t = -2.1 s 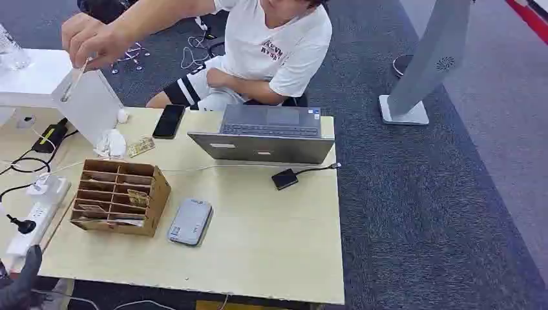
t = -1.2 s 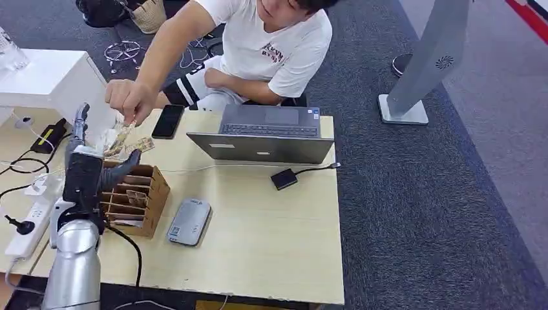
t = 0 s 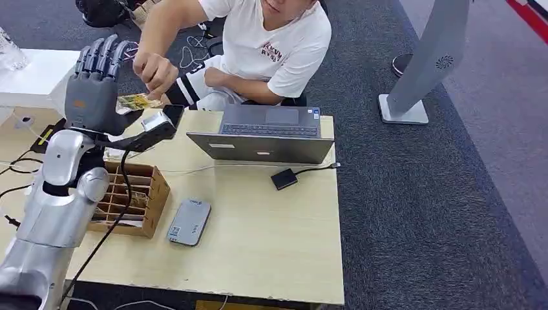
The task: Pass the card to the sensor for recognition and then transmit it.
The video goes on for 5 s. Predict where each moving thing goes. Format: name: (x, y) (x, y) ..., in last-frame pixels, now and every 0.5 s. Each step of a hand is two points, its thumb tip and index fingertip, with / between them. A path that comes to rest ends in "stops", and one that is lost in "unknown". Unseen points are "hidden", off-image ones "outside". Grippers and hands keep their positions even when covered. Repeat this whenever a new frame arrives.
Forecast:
yellow printed card: (140, 101) (134, 90) (144, 108) (168, 190) (172, 218) (179, 208) (186, 199) (189, 202) (189, 200) (168, 152) (131, 48)
robot hand: (141, 110)/(127, 42) (133, 95)/(125, 73) (141, 113)/(139, 104) (166, 194)/(160, 182) (170, 222)/(170, 212) (175, 212)/(176, 202) (181, 203)/(181, 192) (187, 206)/(189, 196) (190, 204)/(193, 194) (170, 155)/(170, 146) (131, 53)/(128, 39)
human hand on the left: (151, 98)/(152, 89) (151, 92)/(147, 83) (180, 81)/(185, 99) (202, 100)/(198, 102) (191, 98)/(187, 100) (234, 100)/(224, 104) (277, 102)/(261, 109) (276, 115)/(260, 118) (277, 114)/(263, 119) (275, 115)/(262, 119) (253, 97)/(242, 102)

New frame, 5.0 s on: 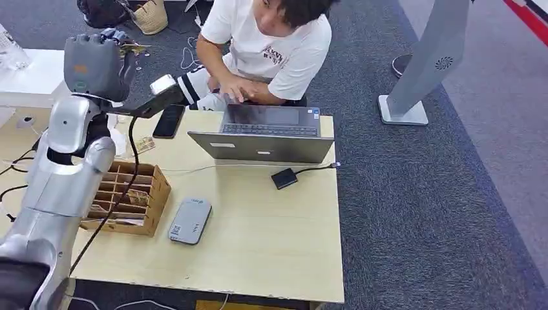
yellow printed card: (131, 48) (149, 46) hidden (193, 127) stops
robot hand: (131, 53)/(128, 39) (147, 51)/(143, 37) (157, 69)/(144, 15) (160, 153)/(148, 98) (134, 234)/(135, 181) (113, 257)/(120, 202) (105, 256)/(114, 201) (100, 255)/(108, 200) (97, 254)/(104, 200) (104, 249)/(112, 197) (113, 243)/(121, 194)
human hand on the left: (253, 97)/(242, 102) (155, 57)/(158, 49) (188, 81)/(176, 81) (242, 108)/(232, 114) (276, 109)/(266, 112) (281, 110)/(271, 114) (279, 105)/(270, 114) (279, 104)/(271, 114) (282, 109)/(273, 114) stops

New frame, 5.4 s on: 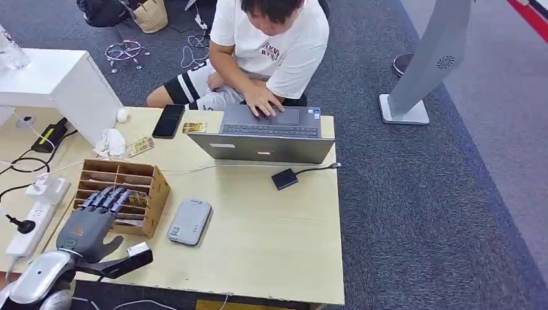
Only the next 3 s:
thin printed card: (119, 222) (125, 224) (128, 222) (125, 199) (107, 134) (93, 80) (110, 89)
robot hand: (121, 238)/(129, 192) (121, 227)/(122, 216) (124, 224)/(128, 217) (119, 202)/(122, 193) (100, 139)/(103, 129) (92, 84)/(93, 73) (108, 93)/(108, 84)
human hand on the left: (283, 110)/(275, 115) (282, 113)/(273, 116) (277, 114)/(269, 118) (262, 95)/(253, 104) (188, 113)/(161, 83) (124, 104)/(94, 81) (142, 109)/(112, 88)

